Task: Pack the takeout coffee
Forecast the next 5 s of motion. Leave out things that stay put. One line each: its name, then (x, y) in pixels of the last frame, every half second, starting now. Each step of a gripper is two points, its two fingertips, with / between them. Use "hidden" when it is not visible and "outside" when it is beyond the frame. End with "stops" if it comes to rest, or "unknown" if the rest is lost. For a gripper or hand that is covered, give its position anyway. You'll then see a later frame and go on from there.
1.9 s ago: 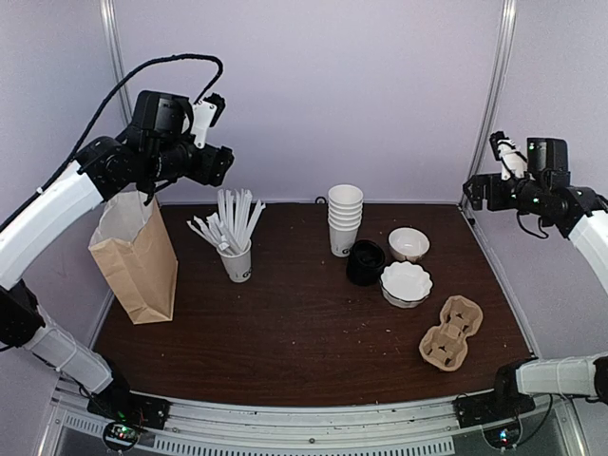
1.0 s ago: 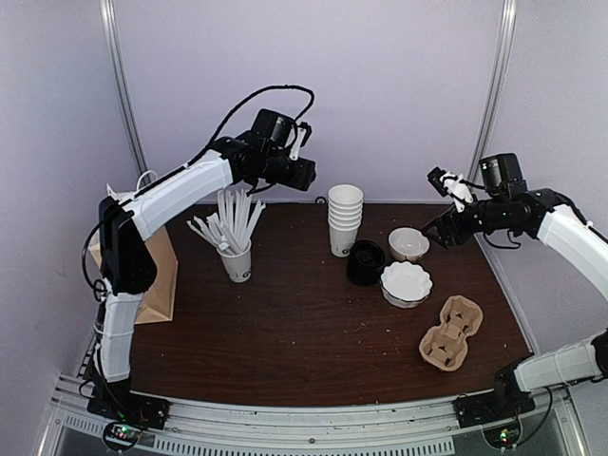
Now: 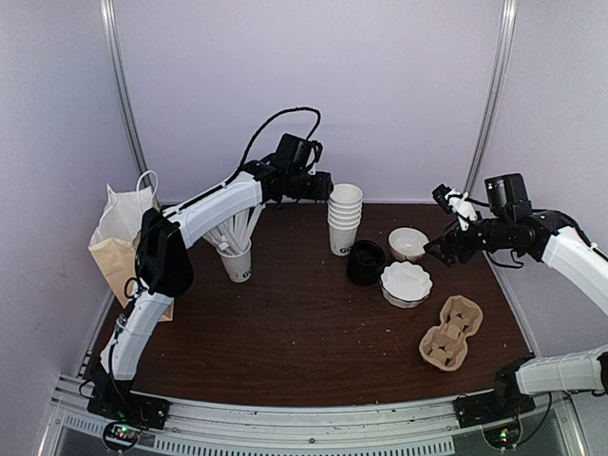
robot's left gripper: (316, 188)/(333, 189) (319, 194)/(334, 193) (316, 199)/(323, 199) (309, 187)/(316, 187) (312, 188)/(330, 187) (317, 191)/(334, 189) (322, 196)/(336, 194) (312, 190)/(327, 188) (323, 184)/(338, 181) (330, 195)/(334, 194) (328, 196)/(328, 196)

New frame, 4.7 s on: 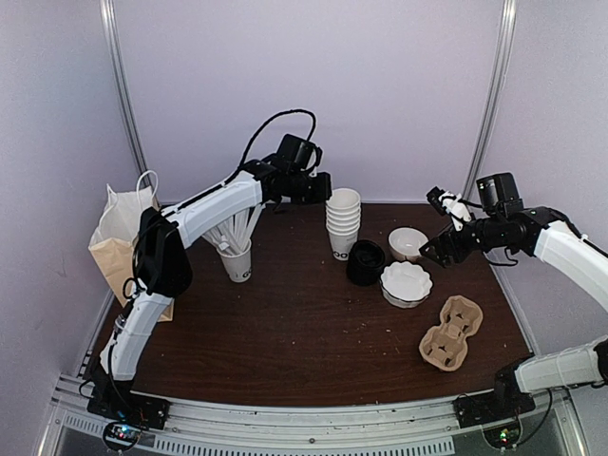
stack of white paper cups: (343, 227) (338, 217) (333, 211) (329, 224) (328, 223) (327, 223) (320, 225) (318, 227) (323, 247) (324, 264) (321, 273)
white paper cup: (343, 213) (338, 202) (333, 196) (329, 207) (327, 205) (326, 204) (320, 207) (318, 210) (322, 230) (321, 247) (317, 255)
robot's left gripper: (330, 195)/(330, 195) (323, 191)/(323, 191) (323, 177)/(323, 177) (317, 187)/(318, 187) (315, 180)/(316, 179) (314, 182)/(315, 182) (308, 183)/(308, 183) (301, 184)/(305, 182) (271, 171)/(282, 177) (305, 226)/(306, 244) (308, 239)/(308, 257)
robot's right gripper: (421, 251)/(440, 234) (421, 251)/(440, 234) (402, 245)/(419, 220) (348, 235)/(363, 209) (327, 216)/(344, 194) (321, 214)/(334, 199) (318, 219)/(330, 201) (316, 220)/(328, 203) (327, 240)/(338, 226) (322, 258)/(325, 237) (320, 272)/(321, 246)

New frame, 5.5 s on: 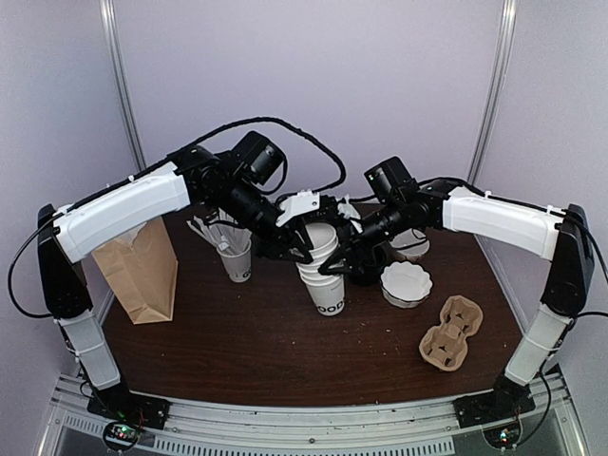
stack of white paper cups: (322, 273) (325, 273) (322, 272) (320, 268) (320, 270) (331, 286) (332, 287) (332, 285) (330, 278) (326, 271) (331, 266)
white paper cup: (319, 255) (320, 255) (319, 255) (317, 251) (317, 253) (326, 272) (327, 270) (327, 268) (327, 261) (321, 253) (317, 237)
robot's left gripper: (311, 251)/(311, 262) (313, 260)/(313, 262) (311, 262)/(311, 263) (306, 258)/(306, 259) (308, 252)/(309, 253) (304, 218)/(309, 232) (305, 249)/(307, 269) (316, 257)/(316, 268) (316, 260)/(316, 261) (306, 244)/(307, 244) (309, 229)/(309, 230)
robot's right gripper: (321, 270)/(321, 245) (322, 272)/(322, 246) (320, 275)/(320, 248) (317, 271)/(317, 243) (319, 269)/(320, 243) (333, 290)/(334, 264) (328, 283)/(331, 259) (328, 282)/(330, 259) (329, 281)/(330, 254) (325, 266)/(326, 244) (334, 274)/(335, 247)

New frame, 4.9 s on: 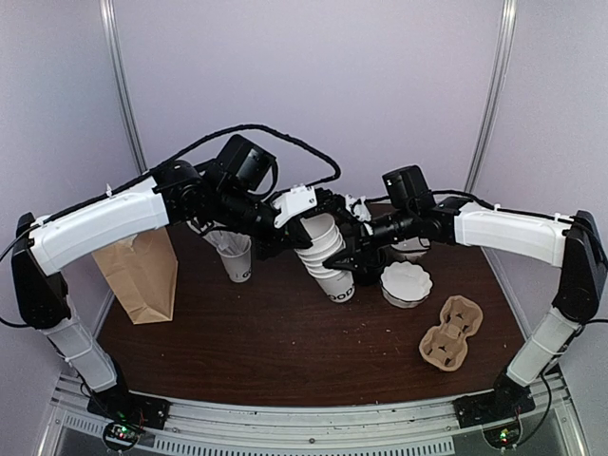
stack of white paper cups: (326, 261) (349, 287) (344, 273) (343, 270) (344, 272) (344, 270) (338, 263) (336, 262) (324, 244) (310, 221) (306, 224)
white paper cup: (319, 245) (310, 204) (263, 256) (264, 307) (273, 323) stops
robot's left gripper: (308, 241)/(308, 241) (299, 203)/(299, 203) (256, 254)/(256, 254) (264, 304)/(264, 304) (272, 311)/(277, 326) (297, 210)/(315, 225) (292, 228)/(309, 231) (298, 226)/(314, 228) (314, 232)/(314, 232) (293, 202)/(294, 203) (292, 205)/(292, 206)
robot's right gripper: (327, 265)/(328, 238) (344, 286)/(346, 263) (340, 269)/(344, 247) (339, 265)/(345, 243) (340, 269)/(345, 247) (342, 269)/(346, 246) (335, 259)/(339, 234) (334, 262)/(337, 237) (331, 255)/(335, 228) (383, 236)/(392, 208) (409, 272)/(419, 248)

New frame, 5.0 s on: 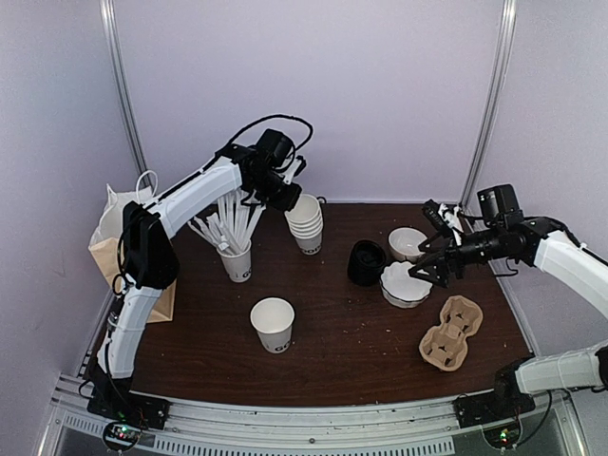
white paper cup: (273, 325) (273, 325) (273, 325) (273, 325) (273, 325) (273, 325) (274, 325) (281, 323) (293, 323) (307, 325) (307, 325)
robot's left gripper: (292, 206)/(293, 206) (287, 194)/(305, 199) (293, 179)/(311, 187) (258, 202)/(271, 217) (231, 278)/(245, 297) (221, 301)/(235, 322) (234, 320)/(246, 339) (262, 323)/(271, 339) (276, 327)/(285, 344) (273, 318)/(284, 338) (254, 251)/(269, 274)
robot's right gripper: (410, 272)/(419, 249) (411, 269)/(421, 246) (412, 270)/(423, 247) (415, 267)/(425, 247) (414, 247)/(422, 228) (381, 274)/(383, 257) (375, 272)/(378, 256) (375, 273)/(377, 257) (373, 274)/(375, 259) (367, 277)/(370, 264) (364, 272)/(368, 261)

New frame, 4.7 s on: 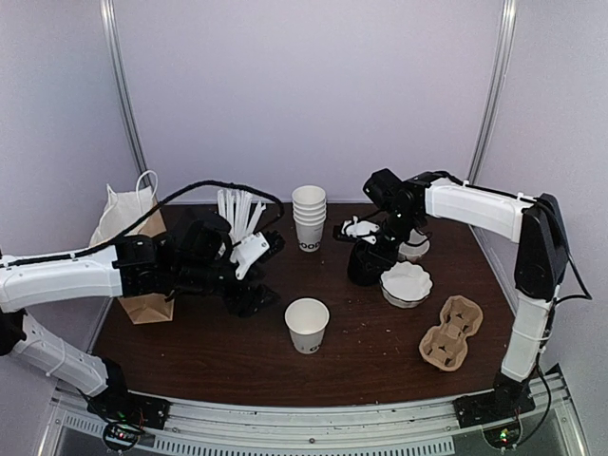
black cup lid: (367, 255) (367, 255) (367, 255) (367, 252) (359, 232) (326, 206) (321, 198) (326, 197) (329, 198) (328, 201) (326, 202)
robot's left gripper: (264, 275)/(279, 299) (241, 246)/(256, 265) (244, 246)/(259, 265) (245, 247)/(260, 266) (251, 231)/(265, 253) (300, 222)/(316, 261) (299, 191)/(323, 227) (311, 187)/(335, 222) (313, 188)/(337, 221) (311, 187)/(333, 220) (310, 192)/(331, 223)
robot's right gripper: (366, 273)/(369, 260) (362, 271)/(365, 261) (362, 268)/(364, 260) (363, 266)/(364, 263) (361, 241)/(361, 239) (326, 203)/(325, 203) (330, 188)/(329, 189) (336, 189)/(334, 190) (337, 194)/(335, 195) stops

